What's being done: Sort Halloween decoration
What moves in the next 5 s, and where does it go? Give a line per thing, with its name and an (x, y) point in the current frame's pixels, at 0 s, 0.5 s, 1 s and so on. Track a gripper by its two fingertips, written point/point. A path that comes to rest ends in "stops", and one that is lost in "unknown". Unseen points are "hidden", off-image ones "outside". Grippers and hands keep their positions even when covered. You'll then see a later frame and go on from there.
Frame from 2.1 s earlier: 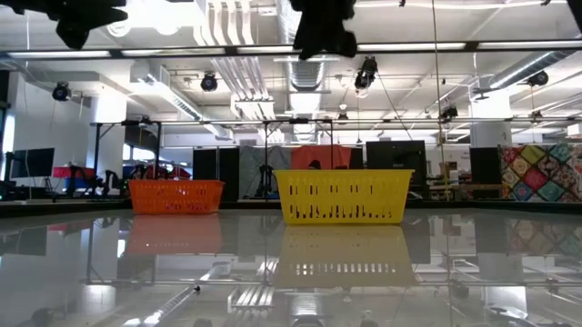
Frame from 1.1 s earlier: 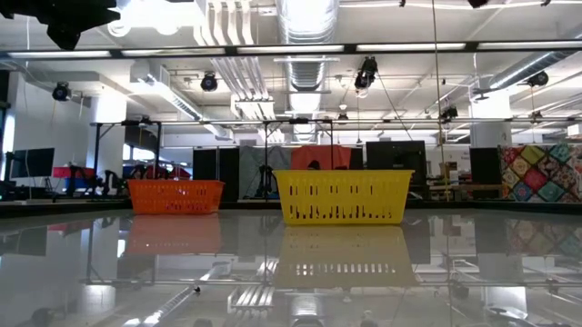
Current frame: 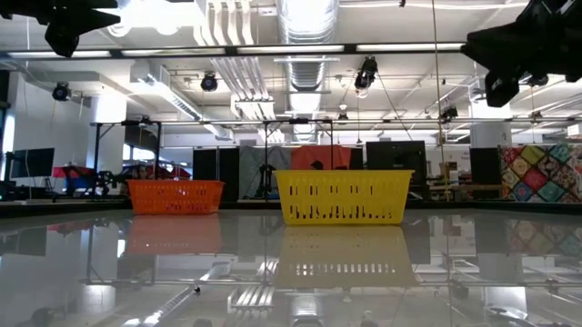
robot's left gripper: (121, 20)/(119, 8) (122, 20)/(119, 8) (122, 20)/(119, 8) (121, 27)/(119, 16) (120, 30)/(118, 19) (138, 32)/(136, 21) (155, 82)/(155, 73) (154, 106)/(157, 100) (152, 114)/(155, 114) stops
robot's right gripper: (461, 50)/(457, 58) (461, 73)/(456, 80) (461, 107)/(457, 112) (469, 120)/(465, 128) (475, 119)/(469, 126) stops

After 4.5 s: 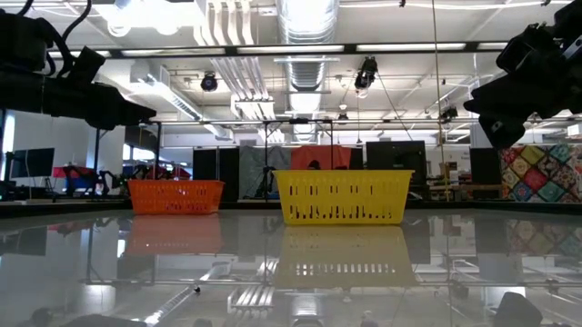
robot's right gripper: (474, 118)/(469, 126) (474, 119)/(469, 125) (474, 114)/(469, 121) (475, 80)/(469, 87) (474, 83)/(469, 91) (473, 89)/(467, 95) stops

